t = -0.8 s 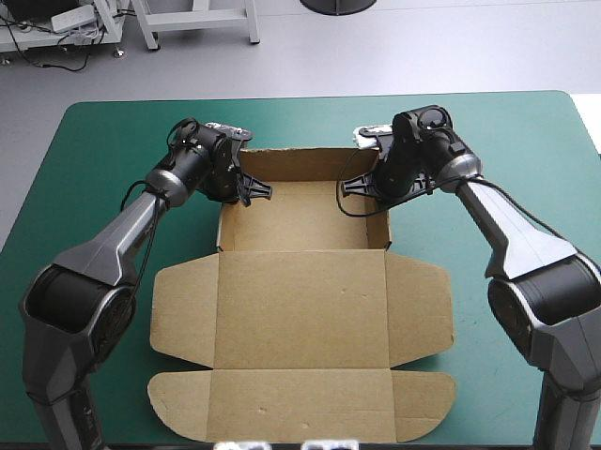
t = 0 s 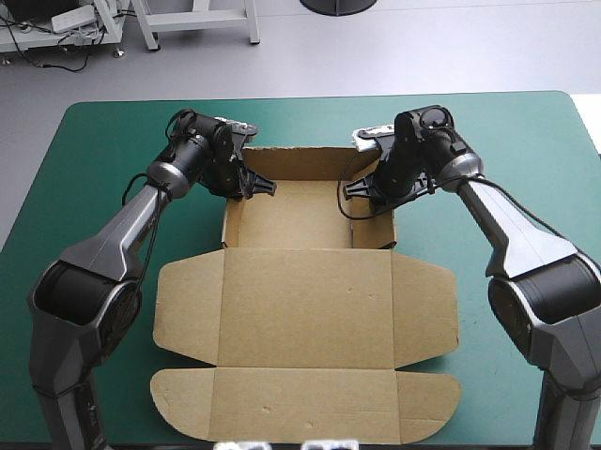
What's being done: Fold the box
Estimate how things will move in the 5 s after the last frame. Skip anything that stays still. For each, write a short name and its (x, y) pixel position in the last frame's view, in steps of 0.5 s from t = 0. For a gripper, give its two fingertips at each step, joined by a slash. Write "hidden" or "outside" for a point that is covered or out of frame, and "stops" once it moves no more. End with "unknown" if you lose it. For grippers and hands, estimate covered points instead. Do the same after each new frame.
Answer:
brown cardboard box: (306, 295) (307, 294) (307, 293) (308, 292) (308, 292) (308, 292) (308, 292) (308, 292) (357, 281) (419, 264) (478, 248)
left gripper: (229, 203)/(239, 203) (232, 185)/(245, 187) (235, 167)/(252, 170) (238, 148)/(258, 153) (176, 215)/(215, 226) (157, 249)/(197, 267) (157, 251)/(197, 269) (157, 250)/(197, 268) (164, 253)/(190, 265) (170, 256)/(184, 262) (175, 259)/(180, 262)
right gripper: (373, 209)/(389, 206) (379, 194)/(398, 191) (385, 180)/(408, 176) (391, 165)/(418, 161) (397, 224)/(418, 204) (377, 203)/(401, 194) (364, 189)/(392, 187) (362, 202)/(393, 199) (408, 192)/(422, 190) (489, 184)/(496, 185) (576, 184)/(582, 186)

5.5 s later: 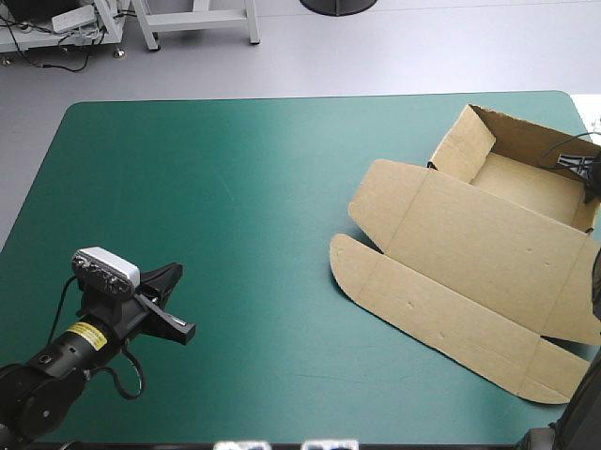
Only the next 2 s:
left gripper: (176, 263)/(181, 266) (176, 264)/(182, 267) (175, 267)/(181, 270) (173, 275)/(179, 278) (170, 282)/(177, 286)
right gripper: (584, 202)/(593, 203) (578, 182)/(597, 188) (547, 190)/(574, 195) (476, 238)/(508, 236) (404, 286)/(442, 277)

